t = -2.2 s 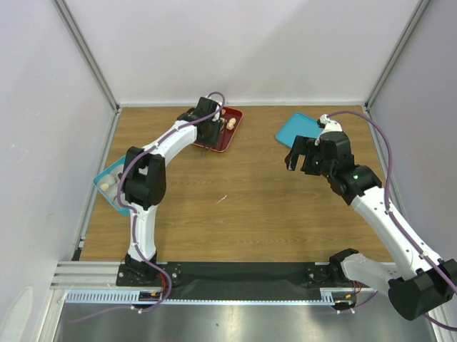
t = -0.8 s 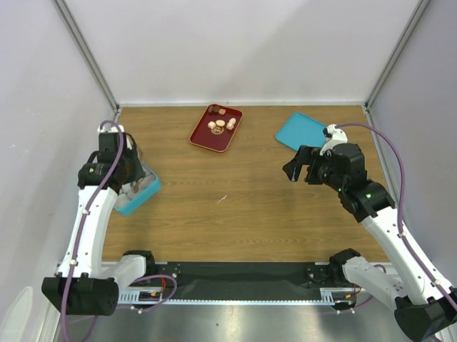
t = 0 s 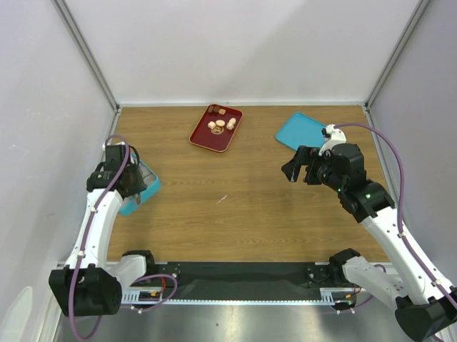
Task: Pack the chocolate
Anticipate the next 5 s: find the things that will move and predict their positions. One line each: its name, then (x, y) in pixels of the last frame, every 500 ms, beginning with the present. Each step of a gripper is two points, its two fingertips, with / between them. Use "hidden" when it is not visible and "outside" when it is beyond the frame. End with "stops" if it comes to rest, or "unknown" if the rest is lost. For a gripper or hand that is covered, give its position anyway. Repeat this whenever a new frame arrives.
metal tongs: (138, 187) (139, 185) (137, 175) (171, 139) (200, 135) (202, 134) (202, 136) (201, 135) (198, 134) (164, 151) (138, 173)
robot's left gripper: (135, 190)/(141, 188) (134, 190)/(143, 186) (131, 179)/(141, 175) (177, 140)/(187, 140) (193, 136)/(203, 138) (195, 138)/(204, 140) (197, 139)/(205, 142) (199, 141)/(205, 143) (196, 141)/(202, 142) (174, 148)/(181, 148) (122, 184)/(129, 181)

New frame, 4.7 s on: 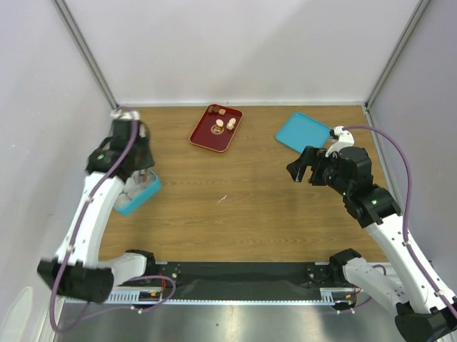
metal tongs: (143, 162) (134, 183) (129, 192) (130, 190) (130, 186) (153, 164) (190, 141) (208, 136) (213, 136) (215, 137) (204, 130)
robot's left gripper: (142, 161)/(150, 159) (124, 195)/(132, 192) (124, 195)/(132, 192) (124, 195)/(133, 192) (123, 194)/(134, 190) (130, 164)/(141, 161) (188, 141)/(199, 142) (204, 141)/(214, 142) (209, 137)/(219, 139) (211, 139)/(218, 140) (202, 131)/(209, 132)
robot's right gripper: (288, 166)/(311, 167) (280, 171)/(302, 170) (280, 171)/(302, 170) (280, 171)/(303, 170) (281, 170)/(304, 170) (281, 170)/(304, 169) (282, 167)/(306, 169) (283, 164)/(307, 166) stops

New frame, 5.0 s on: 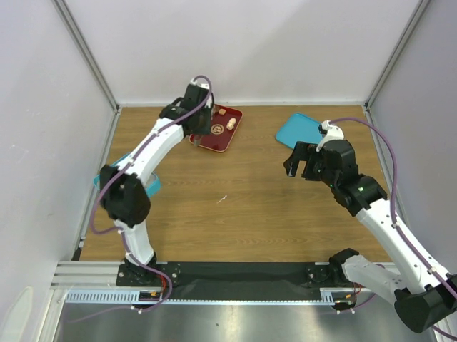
metal tongs: (203, 129) (138, 166) (116, 187) (113, 195) (113, 196) (114, 195) (115, 183) (146, 156) (190, 139) (209, 138) (215, 140)
robot's left gripper: (201, 130)/(207, 131) (135, 166)/(142, 163) (115, 192)/(121, 187) (113, 203)/(120, 198) (113, 204)/(120, 199) (114, 204)/(122, 199) (112, 202)/(121, 196) (140, 153)/(150, 151) (187, 140)/(196, 141) (205, 139)/(214, 141) (211, 140)/(220, 142)
robot's right gripper: (285, 163)/(310, 165) (281, 166)/(304, 167) (276, 168)/(298, 168) (268, 175)/(290, 172) (269, 175)/(291, 171) (269, 175)/(292, 171) (271, 174)/(295, 171) (270, 169)/(293, 168) (278, 159)/(302, 160) (284, 162)/(308, 164) (284, 161)/(309, 163)

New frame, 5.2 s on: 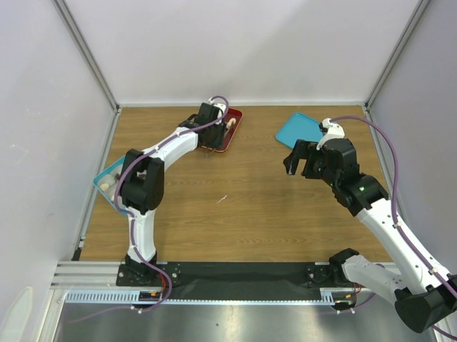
metal tongs: (217, 141) (217, 142) (208, 140) (155, 167) (145, 192) (145, 198) (146, 197) (148, 197) (148, 195) (166, 168) (208, 131)
small white chocolate: (228, 125) (227, 126) hidden hidden hidden hidden hidden hidden hidden hidden (147, 183)
robot's left gripper: (211, 143)/(221, 145) (214, 144)/(219, 145) (207, 142)/(212, 143) (158, 159)/(164, 157) (143, 192)/(149, 190) (142, 199)/(148, 197) (144, 199)/(150, 197) (145, 199)/(151, 196) (144, 199)/(152, 196) (142, 164)/(152, 161) (203, 131)/(212, 133)
robot's right gripper: (285, 160)/(310, 162) (286, 160)/(310, 162) (285, 161)/(310, 163) (280, 163)/(303, 163) (275, 167)/(297, 166) (276, 167)/(298, 166) (276, 167)/(299, 166) (277, 166)/(300, 166) (278, 166)/(300, 165) (279, 166)/(302, 165) (282, 163)/(306, 164)

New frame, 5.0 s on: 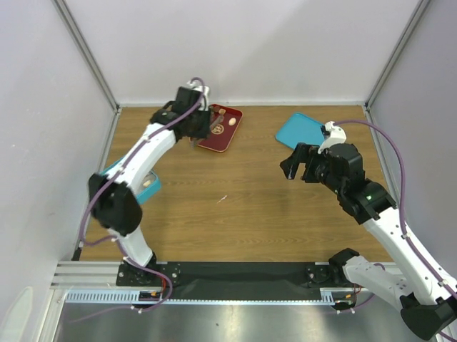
metal tongs: (207, 131) (220, 130) (222, 130) (221, 134) (216, 135) (181, 150) (153, 180) (141, 197) (135, 204) stops
robot's left gripper: (199, 132)/(208, 133) (215, 130)/(224, 133) (216, 130)/(225, 132) (217, 134)/(225, 136) (213, 136)/(218, 137) (180, 153)/(187, 153) (150, 181)/(156, 179) (139, 200)/(145, 196) (134, 207)/(140, 204) stops
robot's right gripper: (282, 163)/(305, 164) (284, 163)/(309, 165) (287, 162)/(313, 164) (290, 160)/(315, 163) (289, 160)/(314, 163) (286, 162)/(310, 163) (275, 171)/(298, 170) (269, 175)/(292, 171) stops

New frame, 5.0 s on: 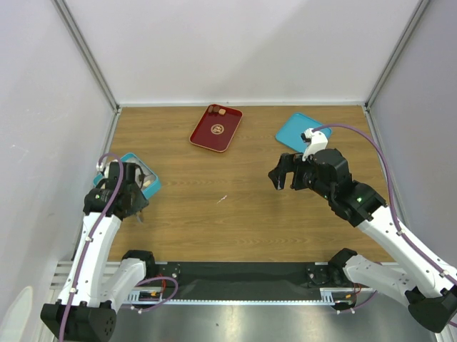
metal tongs: (136, 204) (134, 199) (183, 143) (209, 126) (214, 124) (214, 127) (216, 129) (216, 130) (214, 131) (200, 137) (167, 157)
robot's left gripper: (134, 209)/(142, 204) (131, 204)/(140, 199) (177, 140)/(185, 139) (209, 127)/(217, 128) (210, 125)/(217, 126) (210, 129)/(218, 130) (211, 129)/(219, 130) (212, 130)/(219, 131) (212, 132)/(218, 133) (200, 139)/(206, 139) (157, 158)/(164, 156)
robot's right gripper: (270, 173)/(294, 169) (270, 173)/(294, 169) (274, 170)/(299, 167) (276, 167)/(302, 166) (275, 168)/(301, 167) (279, 166)/(304, 165) (281, 164)/(307, 164) (282, 164)/(307, 164) (282, 163)/(308, 164) (283, 163)/(308, 164) (279, 174)/(302, 175)

